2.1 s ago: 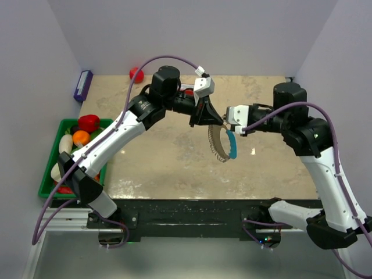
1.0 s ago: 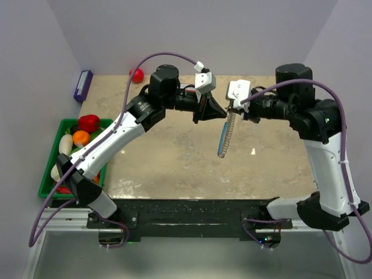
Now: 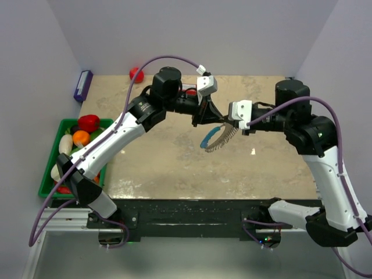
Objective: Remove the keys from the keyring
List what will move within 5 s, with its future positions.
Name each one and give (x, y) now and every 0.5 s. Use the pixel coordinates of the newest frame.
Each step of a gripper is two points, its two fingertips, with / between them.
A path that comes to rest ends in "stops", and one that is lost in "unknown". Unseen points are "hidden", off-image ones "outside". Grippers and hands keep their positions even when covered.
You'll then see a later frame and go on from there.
large metal keyring with blue handle: (219, 137) (218, 140) (216, 136) (216, 135) (214, 148) (212, 161) (212, 165) stops
robot's left gripper: (225, 120)/(225, 120) (224, 119)/(224, 119) (221, 122)/(221, 122) (221, 122)/(221, 122) (221, 124)/(221, 124) (220, 129)/(220, 129) (213, 122)/(213, 122) (192, 118)/(196, 131) (170, 112)/(177, 124) (166, 110)/(174, 123) (166, 110)/(174, 123)
robot's right gripper: (221, 119)/(221, 118) (220, 117)/(220, 116) (215, 121)/(215, 120) (217, 119)/(217, 118) (221, 118)/(221, 116) (224, 115)/(224, 114) (225, 116)/(226, 110) (213, 139)/(213, 131) (203, 146)/(204, 140) (206, 153)/(208, 148) (204, 153)/(205, 149)

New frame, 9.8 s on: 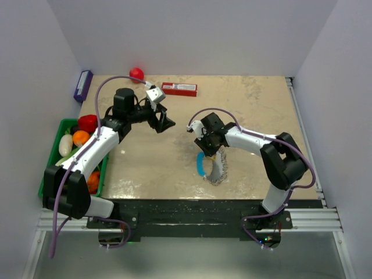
large metal keyring with blue handle: (212, 165) (212, 165) (212, 165) (212, 165) (212, 165) (212, 165) (212, 165) (212, 164) (213, 164) (212, 159) (204, 145)
small key with yellow tag: (211, 157) (211, 155) (211, 154) (211, 154) (211, 155) (212, 155) (212, 153) (211, 152) (208, 149) (207, 146) (209, 139)
robot's left gripper: (166, 110)/(175, 123) (167, 111)/(175, 124) (174, 118)/(180, 131) (176, 117)/(181, 129) (175, 115)/(181, 128) (175, 116)/(181, 129) (175, 116)/(181, 129) (176, 116)/(181, 129) (182, 122)/(183, 136) (195, 128)/(195, 142) (201, 129)/(201, 140)
robot's right gripper: (206, 154)/(208, 152) (207, 153)/(207, 152) (210, 144)/(210, 144) (209, 153)/(210, 151) (205, 153)/(206, 151) (205, 151)/(207, 149) (206, 149)/(206, 149) (207, 147)/(207, 147) (206, 143)/(206, 142) (206, 141)/(206, 141) (210, 135)/(210, 135)

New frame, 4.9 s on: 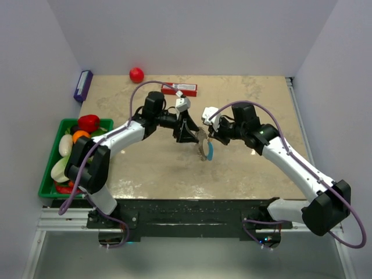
large metal keyring with blue handle: (204, 144) (206, 147) (210, 150) (209, 149) (210, 151) (211, 150) stops
small key with yellow tag: (209, 139) (210, 139) (212, 139) (212, 140) (213, 141) (214, 140) (214, 139) (214, 140) (214, 140) stops
robot's left gripper: (199, 130)/(199, 140) (205, 130)/(206, 141) (206, 132)/(206, 139) (208, 136)/(208, 140) (209, 138)/(209, 141) (210, 139)/(210, 139) (209, 140)/(209, 141) (210, 137)/(210, 142) (210, 135)/(211, 141) (211, 138)/(211, 140) (211, 139)/(211, 139)

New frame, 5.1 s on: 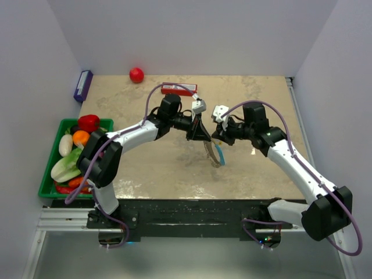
robot's right gripper: (212, 136)/(212, 135) (217, 135)/(217, 135) (217, 134)/(217, 134) (216, 135)/(216, 135) (214, 136)/(214, 136) (212, 138)/(212, 138) (212, 139)/(212, 139) (209, 141)/(209, 141) (208, 148)/(208, 145) (210, 157)/(208, 151) (217, 133)/(218, 127)

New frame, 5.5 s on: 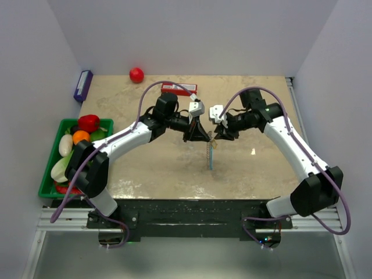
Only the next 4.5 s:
large metal keyring with blue handle: (210, 152) (209, 152) (209, 152) (209, 151) (209, 151) (209, 152) (208, 151) (208, 149) (207, 140) (209, 138)
small key with yellow tag: (214, 144) (215, 145) (215, 146) (214, 144) (215, 145) (215, 146) (214, 145) (214, 143) (212, 133) (214, 129)
robot's left gripper: (210, 139)/(210, 139) (210, 140)/(210, 140) (210, 139)/(210, 139) (210, 139)/(210, 139) (210, 139)/(210, 139) (210, 139)/(210, 139) (209, 140)/(209, 140) (208, 132)/(209, 137) (207, 116)/(209, 124) (212, 119)/(214, 126)
robot's right gripper: (215, 138)/(215, 133) (215, 137)/(215, 132) (214, 140)/(213, 135) (214, 137)/(213, 132) (212, 139)/(211, 134) (211, 138)/(211, 137) (210, 139)/(210, 139) (212, 137)/(212, 137) (214, 123)/(214, 123) (213, 120)/(213, 120)

